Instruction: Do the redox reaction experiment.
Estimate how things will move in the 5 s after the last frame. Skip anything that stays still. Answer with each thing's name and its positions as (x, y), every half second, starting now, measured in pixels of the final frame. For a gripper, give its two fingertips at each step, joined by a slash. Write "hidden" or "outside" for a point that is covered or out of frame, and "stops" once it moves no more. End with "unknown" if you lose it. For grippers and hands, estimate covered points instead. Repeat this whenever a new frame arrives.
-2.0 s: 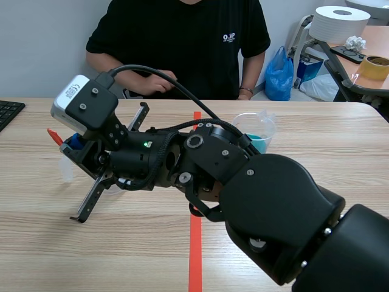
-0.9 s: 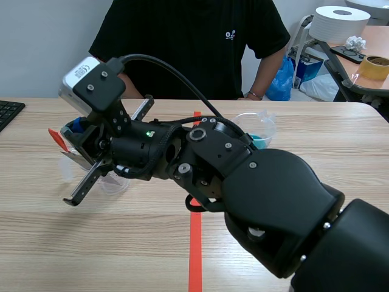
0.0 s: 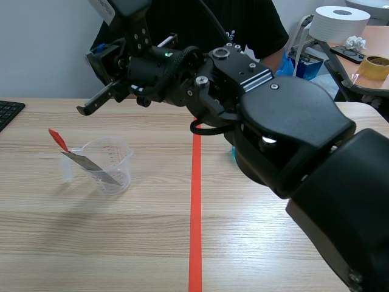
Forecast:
robot's right gripper: (88, 52)/(88, 52) outside outside outside outside (104, 103)/(159, 59) (120, 150)/(168, 103) (58, 162)/(106, 116) (41, 142)/(91, 100) (49, 142)/(91, 106) (59, 130)/(83, 110)

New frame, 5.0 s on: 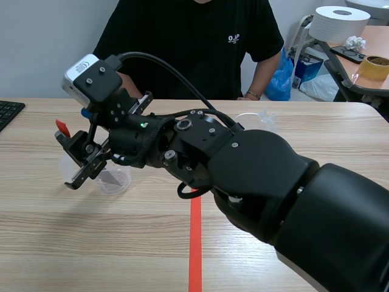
metal strip with red clip: (89, 159) (93, 156) (96, 146) (99, 137) (101, 117) (103, 80) (144, 46) (199, 60) (250, 48) (271, 56) (266, 70)
robot's right gripper: (59, 130)/(83, 110) (65, 120)/(73, 113) (72, 118)/(73, 117) (81, 95)/(82, 94) (75, 63)/(77, 62) (69, 8)/(71, 8) outside outside outside outside (272, 5)/(273, 5)

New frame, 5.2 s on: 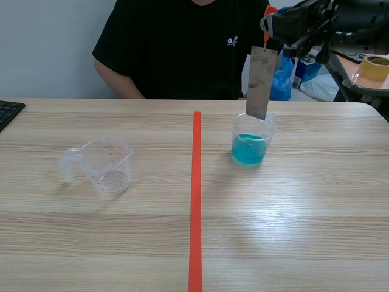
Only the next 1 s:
metal strip with red clip: (262, 74) (257, 82) (257, 83)
robot's right gripper: (266, 18)/(267, 17) (260, 28)/(261, 27) (260, 29)/(261, 28)

